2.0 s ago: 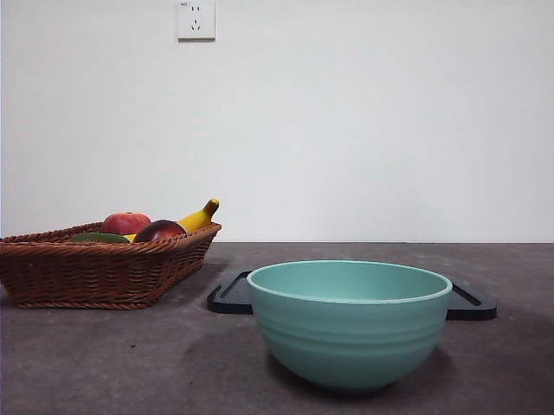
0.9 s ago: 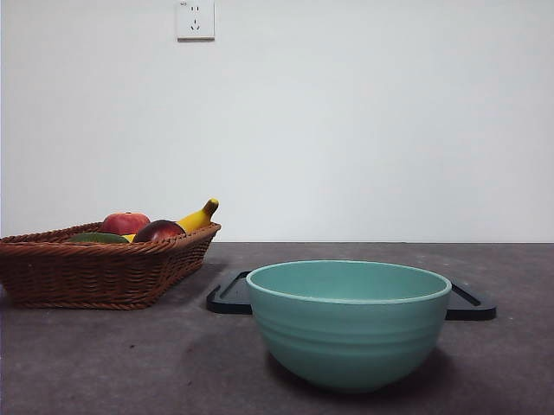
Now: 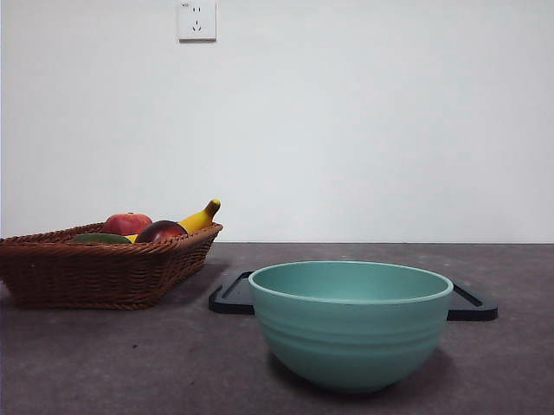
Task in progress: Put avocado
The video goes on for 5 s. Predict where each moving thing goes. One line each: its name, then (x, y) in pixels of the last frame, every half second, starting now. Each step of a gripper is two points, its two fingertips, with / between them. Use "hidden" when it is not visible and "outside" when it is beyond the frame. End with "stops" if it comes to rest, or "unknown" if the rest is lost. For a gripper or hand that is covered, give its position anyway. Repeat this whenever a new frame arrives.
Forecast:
dark green avocado: (95, 251) (95, 251) (95, 251) (95, 251) (95, 251) (95, 251) (93, 251) (85, 251) (74, 227) (128, 107) (288, 140)
left gripper: outside outside outside outside (5, 124)/(84, 54) (30, 177)/(112, 148) (54, 248)/(124, 235) (62, 257)/(115, 257) (50, 237)/(108, 240) (94, 111)/(165, 110) (247, 152)/(332, 143)

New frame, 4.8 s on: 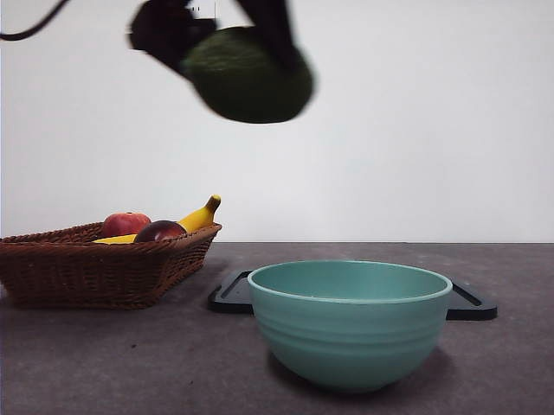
dark green avocado: (248, 75) (355, 248) (346, 288) (338, 314) (340, 319) stops
left gripper: (210, 93)/(290, 71) (308, 250)/(402, 264) (304, 286)/(390, 305) (296, 311)/(410, 314) (309, 248)/(432, 231) outside outside outside outside outside outside
right gripper: outside outside outside outside outside outside outside outside (399, 164)/(486, 204) (399, 239)/(486, 258) (406, 307)/(472, 311)

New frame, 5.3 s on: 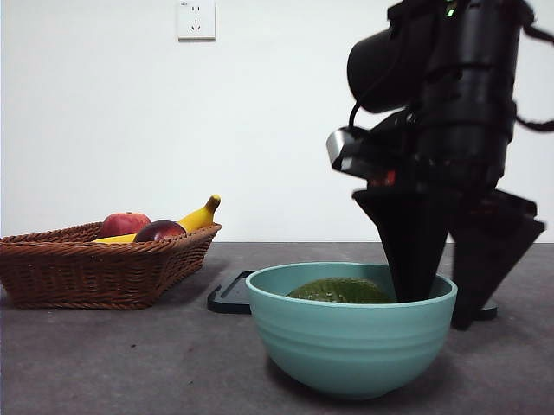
dark green avocado: (341, 319) (346, 277) (337, 256) (325, 262) stops
teal bowl: (351, 329) (353, 283) (340, 259) (329, 264) stops
right gripper: (412, 325)/(459, 329) (410, 278)/(418, 278) (386, 252)/(398, 257) (375, 193)/(414, 200) (383, 94)/(458, 96) outside outside outside outside outside outside

